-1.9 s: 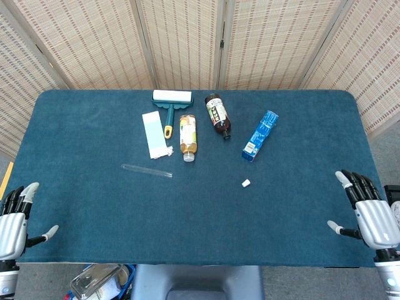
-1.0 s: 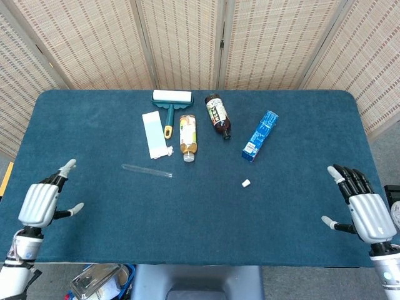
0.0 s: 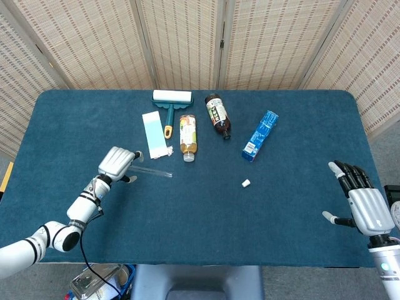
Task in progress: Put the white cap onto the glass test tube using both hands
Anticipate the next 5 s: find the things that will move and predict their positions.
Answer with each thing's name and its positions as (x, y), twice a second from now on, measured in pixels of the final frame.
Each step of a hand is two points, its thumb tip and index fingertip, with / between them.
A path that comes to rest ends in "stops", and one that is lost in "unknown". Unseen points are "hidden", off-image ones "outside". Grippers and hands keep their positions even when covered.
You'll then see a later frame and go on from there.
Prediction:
glass test tube: (147, 171) (147, 171) (147, 171) (146, 171) (145, 171) (144, 171) (141, 172) (128, 174) (121, 179) (121, 183) (123, 184)
left robot hand: (136, 178)/(141, 159) (147, 176)/(150, 165) (154, 175)/(156, 167) (154, 176)/(156, 169) (153, 175)/(154, 168) (151, 175)/(153, 168) (148, 176)/(149, 168) (136, 177)/(136, 169) (130, 182)/(130, 174) (131, 187)/(130, 179) (132, 189)/(132, 181)
right robot hand: (324, 213)/(330, 164) (327, 212)/(335, 163) (331, 213)/(340, 164) (334, 213)/(343, 164) (335, 214)/(345, 164) (337, 214)/(348, 164) (337, 213)/(348, 164) (322, 209)/(327, 160) (293, 200)/(284, 168) (273, 195)/(258, 177) (267, 195)/(255, 180)

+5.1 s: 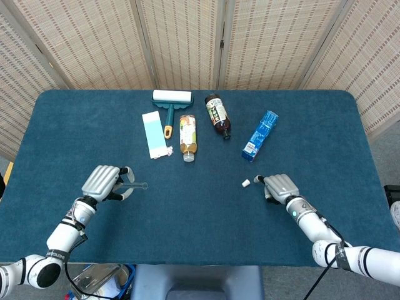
right robot hand: (267, 195)/(255, 181) (262, 194)/(251, 181) (254, 197)/(241, 185) (262, 191)/(248, 172) (258, 201)/(244, 166) (252, 198)/(244, 178) (249, 194)/(243, 181) (244, 191)/(240, 182) (242, 189)/(239, 182) stops

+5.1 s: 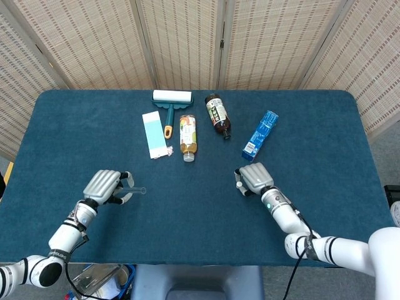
glass test tube: (122, 189) (137, 185) (156, 184) (168, 184) (169, 184) (168, 183) (169, 184) (169, 183) (166, 182) (163, 181) (154, 178)
small white cap: (239, 185) (226, 171) (206, 167) (193, 172) (192, 175) (191, 175) (190, 176) (187, 178) (186, 179) (183, 179) (176, 182)
left robot hand: (131, 193)/(132, 186) (146, 188)/(146, 181) (165, 187)/(166, 179) (176, 186)/(177, 179) (176, 185)/(177, 178) (176, 185)/(176, 177) (177, 186)/(178, 178) (177, 186)/(177, 178) (174, 185)/(174, 177) (169, 185)/(171, 177) (158, 182)/(160, 175)
right robot hand: (241, 188)/(238, 181) (228, 174)/(225, 167) (210, 170)/(205, 162) (196, 176)/(191, 167) (195, 178)/(190, 170) (195, 179)/(190, 171) (193, 180)/(188, 171) (191, 181)/(186, 173) (191, 183)/(184, 170) (196, 191)/(179, 152) (226, 177)/(216, 134)

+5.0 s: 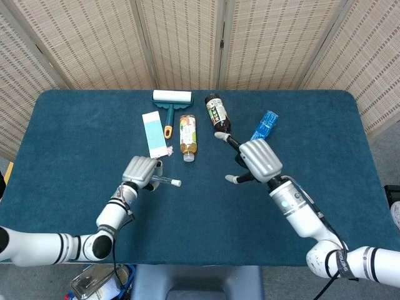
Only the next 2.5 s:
glass test tube: (154, 178) (157, 180) (160, 184) stops
small white cap: (176, 182) (182, 186) (185, 191) stops
left robot hand: (158, 182)/(160, 175) (165, 185)/(167, 178) (166, 189)/(170, 180) (154, 184)/(158, 169) (92, 183)/(95, 165) (60, 200)/(62, 180)
right robot hand: (226, 177)/(216, 134) (244, 174)/(238, 131) (250, 173)/(244, 130) (275, 174)/(270, 131) (311, 186)/(309, 159) (337, 206)/(337, 182)

